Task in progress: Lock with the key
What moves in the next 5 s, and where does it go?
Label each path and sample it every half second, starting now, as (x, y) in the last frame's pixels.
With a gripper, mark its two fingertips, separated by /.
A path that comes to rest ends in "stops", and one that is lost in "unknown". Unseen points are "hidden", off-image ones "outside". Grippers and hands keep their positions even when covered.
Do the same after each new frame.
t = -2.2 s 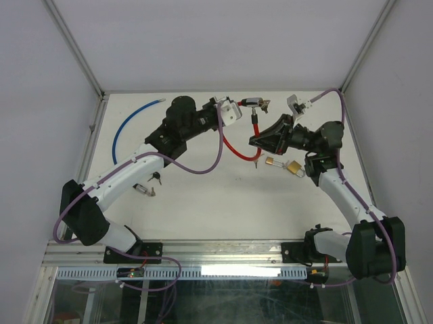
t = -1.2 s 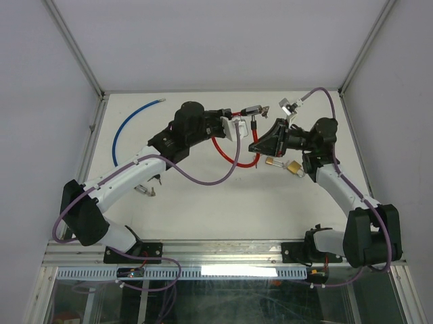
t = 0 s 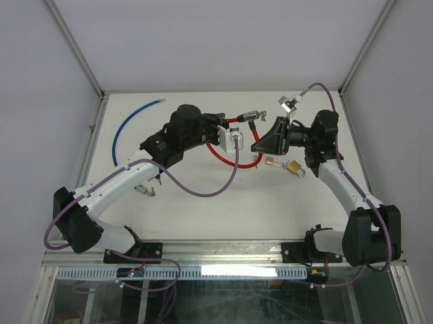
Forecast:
red cable lock: (233, 139) (233, 150) (233, 158) (233, 161) (232, 163) (230, 166) (229, 169) (210, 195) (200, 199) (210, 169) (218, 132)
cable lock keys: (263, 115) (262, 133) (260, 145) (259, 146) (258, 147) (258, 153) (257, 156) (256, 169) (257, 169) (261, 125) (250, 77)
robot's left gripper: (226, 118)/(226, 120) (226, 133)/(226, 136) (226, 147)/(226, 150) (224, 148)/(225, 150) (223, 149)/(223, 151) (222, 151)/(222, 153) (223, 152)/(223, 155) (220, 159)/(220, 161) (220, 161)/(219, 164) (225, 123)/(227, 126) (228, 86)/(230, 90)
robot's right gripper: (252, 147)/(252, 146) (251, 156)/(251, 154) (248, 163)/(249, 161) (248, 164)/(248, 162) (246, 166)/(246, 164) (247, 167)/(247, 164) (251, 167)/(254, 154) (265, 167)/(267, 152) (265, 167)/(266, 152) (278, 154)/(282, 138) (261, 170)/(261, 147)

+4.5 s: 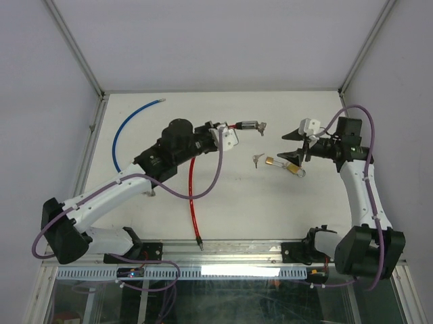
red cable lock: (210, 172) (218, 135) (225, 113) (229, 112) (227, 113) (228, 119) (230, 121) (229, 126) (227, 133) stops
cable lock keys: (262, 128) (250, 81) (247, 48) (251, 40) (247, 39) (246, 43) (236, 70) (237, 98) (245, 111) (246, 113) (246, 115)
robot's left gripper: (225, 126)/(226, 129) (229, 90)/(230, 93) (242, 72)/(243, 75) (247, 75)/(248, 77) (247, 75)/(248, 78) (247, 79)/(248, 82) (230, 90)/(231, 93) (220, 102)/(222, 104) (217, 110)/(219, 113) stops
robot's right gripper: (277, 154)/(281, 138) (264, 168)/(264, 145) (238, 182)/(226, 165) (230, 185)/(217, 175) (217, 174)/(207, 169) (207, 176)/(206, 176) (217, 177)/(216, 175) (229, 153)/(229, 150) (233, 148)/(233, 147) stops

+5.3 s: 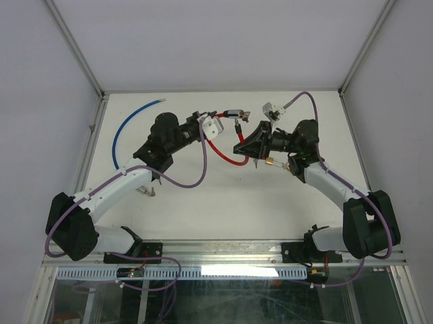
red cable lock: (227, 137) (227, 140) (226, 144) (225, 147) (224, 147) (223, 146) (224, 148) (224, 150) (225, 153) (225, 156) (226, 157)
cable lock keys: (246, 116) (248, 121) (248, 126) (245, 128) (244, 124) (243, 123) (244, 127) (247, 134) (249, 139) (250, 141) (253, 146)
robot's left gripper: (218, 114)/(219, 116) (218, 116)/(220, 119) (216, 122)/(217, 125) (214, 128)/(214, 130) (213, 127)/(213, 129) (212, 126)/(212, 128) (212, 127)/(212, 129) (215, 132)/(215, 134) (216, 134)/(216, 137) (216, 140)/(217, 143) (219, 142)/(219, 144)
robot's right gripper: (234, 148)/(234, 147) (234, 150)/(234, 148) (233, 155)/(233, 153) (235, 159)/(235, 157) (235, 159)/(235, 158) (236, 158)/(236, 157) (237, 158)/(237, 156) (236, 160)/(236, 158) (235, 156)/(236, 154) (237, 159)/(238, 157) (237, 160)/(239, 155)

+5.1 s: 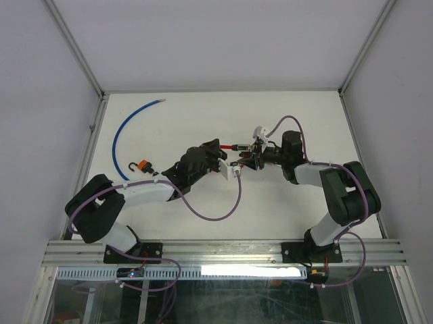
cable lock keys: (253, 148) (254, 150) (254, 151) (254, 152) (254, 151) (254, 152) stops
robot's right gripper: (237, 160)/(239, 154) (243, 162)/(247, 150) (259, 159)/(263, 145) (268, 139)/(273, 128) (255, 146)/(258, 143) (253, 148)/(256, 146) (253, 150)/(254, 148) (253, 149)/(253, 149) (253, 155)/(253, 155) stops

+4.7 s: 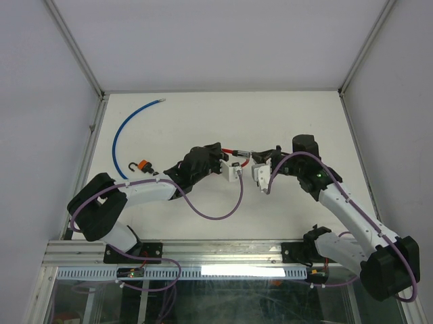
red cable lock: (227, 161) (227, 160) (227, 160) (227, 160) (227, 160) (227, 161) (226, 160) (225, 162) (225, 166) (226, 169) (214, 176)
cable lock keys: (254, 156) (253, 155) (253, 155) (253, 155) (253, 155) (253, 154) (253, 149) (256, 152) (256, 151) (257, 157) (249, 166)
robot's left gripper: (219, 145)/(220, 147) (220, 145)/(220, 147) (220, 145)/(220, 147) (220, 145)/(220, 147) (220, 145)/(220, 147) (220, 145)/(220, 147) (220, 145)/(220, 148) (222, 145)/(223, 147) (221, 147)/(221, 149) (226, 151)/(226, 154) (214, 154)/(214, 157)
robot's right gripper: (252, 155)/(252, 155) (255, 160)/(255, 149) (262, 168)/(264, 152) (263, 161)/(266, 147) (254, 159)/(255, 151) (253, 155)/(253, 153) (253, 151)/(253, 150) (257, 153)/(257, 152) (256, 149)/(256, 149) (262, 156)/(262, 155) (267, 148)/(267, 148)

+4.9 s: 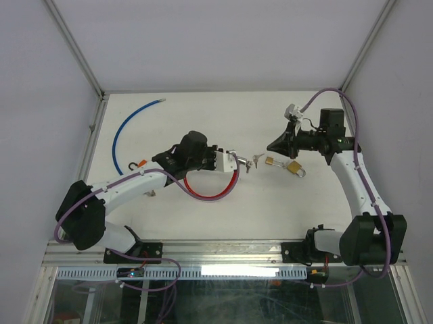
red cable lock: (214, 176) (212, 177) (212, 177) (213, 177) (215, 176) (217, 174) (212, 176) (211, 177) (219, 172) (237, 143) (250, 120)
cable lock keys: (249, 166) (247, 167) (246, 167) (246, 167) (248, 164) (250, 159) (253, 162) (259, 156) (266, 152) (280, 146) (274, 142)
robot's left gripper: (215, 153)/(216, 156) (213, 156)/(213, 159) (214, 156)/(214, 159) (214, 157)/(214, 159) (216, 158)/(216, 160) (216, 153)/(216, 156) (216, 153)/(216, 155) (214, 156)/(214, 159) (215, 154)/(216, 156) (222, 138)/(224, 139) (234, 123)/(236, 122)
robot's right gripper: (267, 148)/(267, 148) (258, 166)/(261, 152) (247, 164)/(249, 154) (246, 167)/(246, 164) (249, 163)/(249, 162) (252, 157)/(252, 157) (253, 160)/(253, 160) (263, 155)/(263, 155) (269, 151)/(269, 151) (283, 144)/(283, 143) (276, 139)/(276, 139)

